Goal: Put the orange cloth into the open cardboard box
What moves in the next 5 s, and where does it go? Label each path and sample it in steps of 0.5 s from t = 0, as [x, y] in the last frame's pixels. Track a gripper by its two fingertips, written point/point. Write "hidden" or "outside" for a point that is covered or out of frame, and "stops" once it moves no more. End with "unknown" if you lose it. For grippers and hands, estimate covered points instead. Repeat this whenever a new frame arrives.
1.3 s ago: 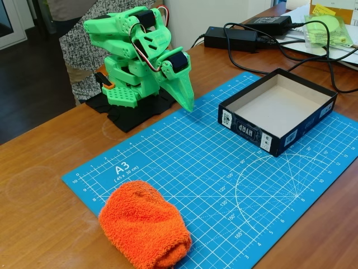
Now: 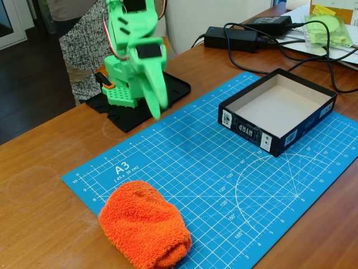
orange cloth: [145, 225] [146, 228] [176, 195] [226, 136] [275, 77] [298, 76] [274, 98] [267, 103] stops
gripper: [158, 120]/[162, 115] [138, 185]/[138, 204] [140, 199]/[140, 200] [199, 83]/[199, 83] [276, 42]/[277, 42] [302, 61]/[302, 61] [291, 59]/[324, 55] [235, 44]/[253, 32] [181, 99]/[181, 99] [182, 113]/[182, 113] [182, 113]/[182, 113]

